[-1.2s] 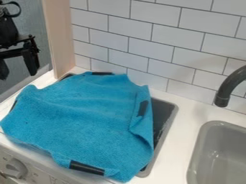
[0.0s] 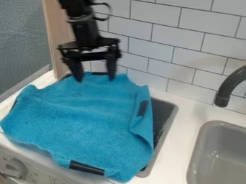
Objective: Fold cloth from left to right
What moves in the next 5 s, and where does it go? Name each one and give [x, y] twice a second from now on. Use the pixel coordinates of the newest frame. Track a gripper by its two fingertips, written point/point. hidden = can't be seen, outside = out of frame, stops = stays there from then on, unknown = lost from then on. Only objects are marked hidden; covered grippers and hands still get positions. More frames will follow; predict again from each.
blue cloth: [85, 122] [85, 122] [85, 122] [85, 122] [85, 122] [84, 122] [81, 122] [73, 120] [65, 121] [64, 123] [65, 124]
black robot gripper: [80, 81]/[111, 80] [109, 99]/[141, 100] [121, 108]/[153, 111] [126, 112]/[156, 115] [131, 113]/[151, 115] [138, 114]/[145, 115] [131, 104]/[137, 104] [108, 83]/[114, 84] [73, 86]/[80, 87] [62, 93]/[74, 95] [50, 96]/[79, 97]

